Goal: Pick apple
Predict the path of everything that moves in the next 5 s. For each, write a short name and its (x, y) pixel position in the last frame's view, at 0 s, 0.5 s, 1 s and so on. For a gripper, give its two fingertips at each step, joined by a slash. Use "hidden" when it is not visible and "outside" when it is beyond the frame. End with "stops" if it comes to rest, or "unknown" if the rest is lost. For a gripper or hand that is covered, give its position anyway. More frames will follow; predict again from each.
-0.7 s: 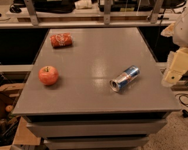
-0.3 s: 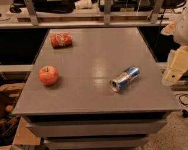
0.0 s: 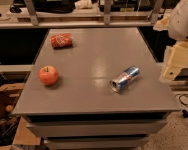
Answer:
robot gripper: (164, 81)/(155, 28) (156, 79)/(141, 26) (145, 75)/(128, 21) (129, 70)/(110, 16) (107, 65)/(80, 12) (88, 66)/(60, 22) (74, 67)/(48, 30) (69, 71)/(40, 37) (64, 76)/(32, 46) (61, 81)/(30, 55) (58, 83)/(31, 63)

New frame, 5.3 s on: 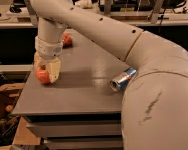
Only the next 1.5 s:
red apple: (45, 74) (47, 72) (47, 67) (46, 62)
robot gripper: (53, 81)/(36, 68) (54, 78)/(37, 65) (55, 74)/(37, 61) (55, 69)/(36, 56)

